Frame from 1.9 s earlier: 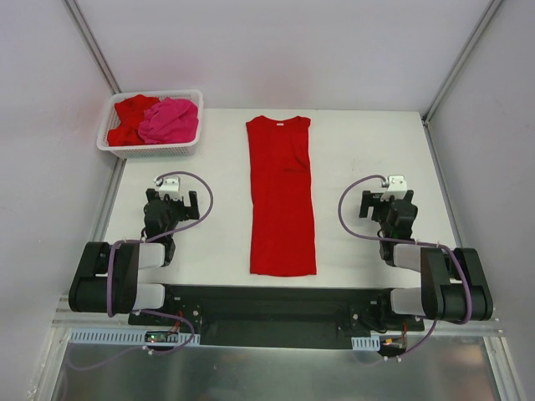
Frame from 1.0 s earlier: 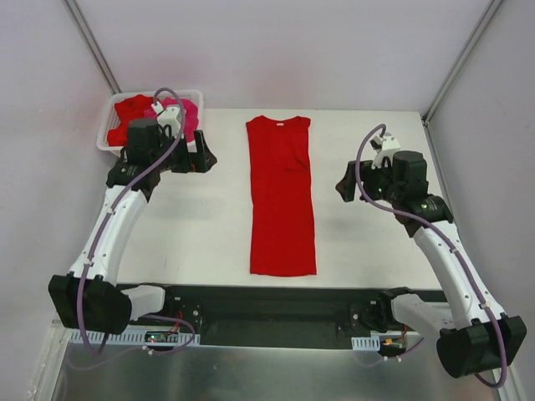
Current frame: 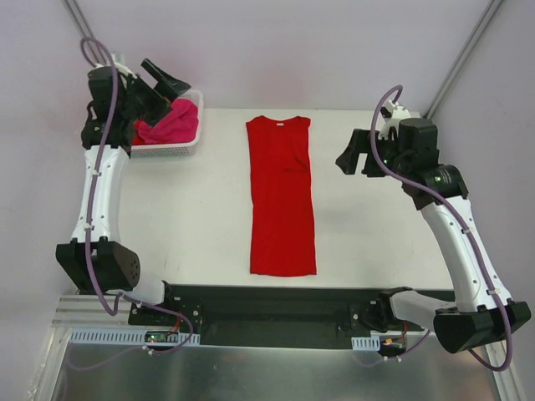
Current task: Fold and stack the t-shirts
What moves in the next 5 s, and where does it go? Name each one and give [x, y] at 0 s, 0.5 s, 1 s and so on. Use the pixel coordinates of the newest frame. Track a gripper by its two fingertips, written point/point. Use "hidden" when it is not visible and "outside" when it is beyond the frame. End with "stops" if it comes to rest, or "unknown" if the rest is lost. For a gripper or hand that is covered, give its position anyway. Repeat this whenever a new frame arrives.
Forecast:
robot's left gripper: [172, 105]/[189, 84] [238, 124]/[270, 133] [231, 119]/[261, 131] [208, 207]/[231, 204] [231, 251]/[245, 239] [236, 246]/[248, 232] [237, 235]/[248, 224] [242, 250]/[251, 236] [244, 253]/[252, 238] [241, 264]/[253, 251] [249, 268]/[262, 256]
robot's right gripper: [337, 161]/[365, 161] [338, 175]/[366, 174] [307, 156]/[332, 149] [320, 233]/[342, 234] [312, 245]/[325, 256] [316, 238]/[327, 251] [316, 234]/[323, 250] [316, 244]/[325, 260] [311, 247]/[321, 262] [297, 257]/[310, 267] [303, 264]/[319, 272]

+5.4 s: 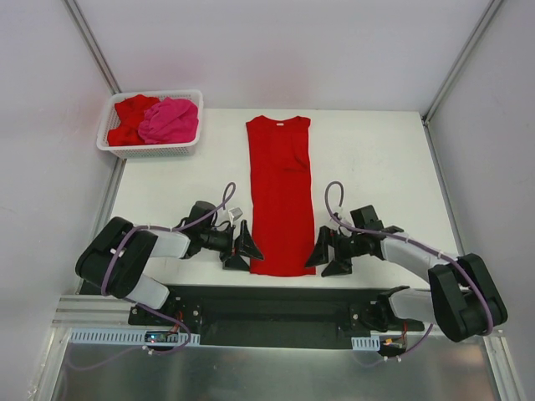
robot's right gripper: [305, 266]/[321, 274] [300, 265]/[312, 271] [301, 268]/[313, 272] [307, 275]/[315, 276] [308, 272]/[316, 273] [308, 268]/[314, 268] [299, 267]/[308, 268] [302, 272]/[314, 272] [308, 274]/[317, 275] [310, 264]/[317, 268] [307, 257]/[311, 263]

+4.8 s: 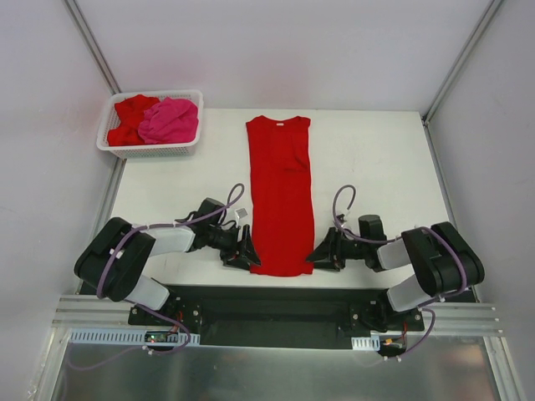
red t-shirt: [282, 196] [282, 196] [282, 196] [282, 196] [282, 196] [282, 198] [282, 202] [283, 208] [282, 213] [282, 216] [281, 219]
robot's left gripper: [251, 267]/[261, 263] [250, 267]/[261, 263] [251, 267]/[262, 262] [253, 266]/[259, 264] [255, 265]/[255, 265] [255, 265]/[255, 265] [254, 268]/[255, 267] [250, 275]/[251, 275] [247, 279]/[248, 279] [251, 286]/[251, 286] [253, 292]/[254, 292]
robot's right gripper: [305, 259]/[309, 265] [310, 257]/[314, 264] [309, 262]/[314, 269] [307, 269]/[310, 272] [309, 272]/[309, 272] [308, 275]/[308, 275] [306, 282]/[306, 282] [313, 288]/[313, 288] [312, 294]/[312, 294] stops

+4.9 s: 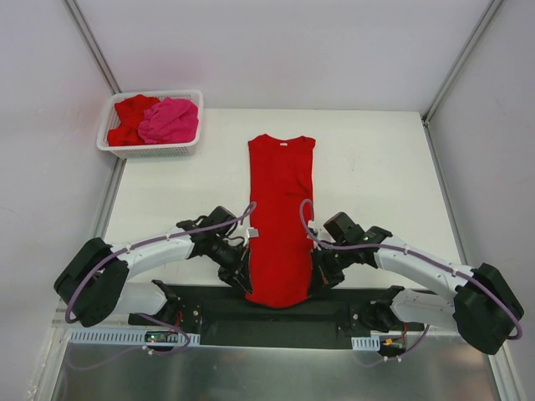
red t-shirt: [281, 220] [282, 216] [282, 211] [283, 203] [282, 198] [282, 196] [282, 195] [282, 193] stops
robot's left gripper: [253, 292]/[254, 292] [259, 276]/[260, 276] [260, 264]/[260, 264] [263, 254]/[264, 254] [257, 241]/[257, 241] [255, 232]/[255, 233] [252, 226]/[253, 226] [254, 218]/[254, 219] [251, 211]/[252, 212] [249, 208]/[250, 208] [251, 202]/[251, 202]
robot's right gripper: [308, 295]/[308, 295] [307, 286]/[307, 286] [311, 279]/[311, 278] [308, 261]/[308, 261] [310, 250]/[310, 250] [311, 241]/[311, 241] [311, 233]/[311, 233] [313, 225]/[313, 225] [315, 218]/[315, 218] [317, 215]/[317, 215] [318, 209]/[318, 209]

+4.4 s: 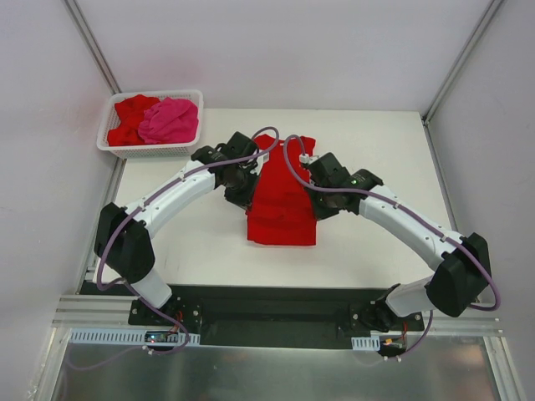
robot's left gripper: [249, 209]/[250, 209] [250, 202]/[251, 202] [248, 199]/[249, 199] [247, 192]/[248, 192] [249, 191]/[249, 191] [251, 188]/[252, 188] [251, 187]/[251, 188] [251, 188]/[252, 188] [253, 187]/[253, 188] [240, 184]/[262, 189] [238, 188]/[262, 194]
robot's right gripper: [316, 215]/[316, 215] [318, 210]/[318, 210] [315, 206]/[315, 206] [314, 200]/[314, 200] [313, 200]/[313, 200] [316, 197]/[316, 197] [315, 196]/[315, 196] [314, 196]/[314, 196] [315, 195]/[315, 195] [309, 194]/[321, 191] [305, 203]/[331, 197]

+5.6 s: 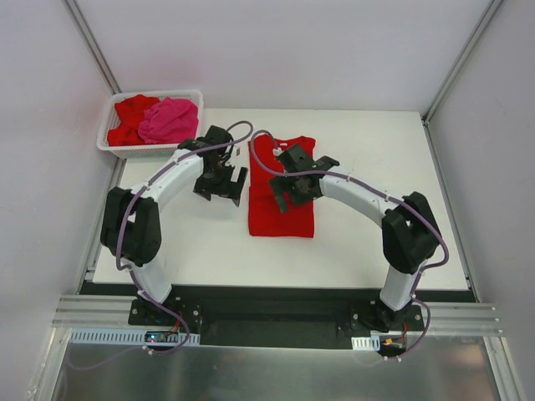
robot's left gripper: [211, 198]/[238, 204] [195, 192]/[223, 196] [194, 192]/[223, 196] [196, 192]/[225, 197] [198, 193]/[226, 197] [199, 195]/[227, 199] [201, 199]/[228, 203] [207, 197]/[234, 203] [192, 201]/[220, 205] [200, 229]/[225, 222] [231, 228]/[250, 219]
robot's right gripper: [284, 210]/[309, 199] [276, 210]/[300, 200] [280, 208]/[304, 198] [281, 197]/[305, 187] [280, 195]/[304, 186] [282, 190]/[306, 181] [277, 177]/[301, 169] [282, 189]/[307, 179] [273, 235]/[292, 215] [290, 239]/[315, 231] [304, 233]/[324, 244]

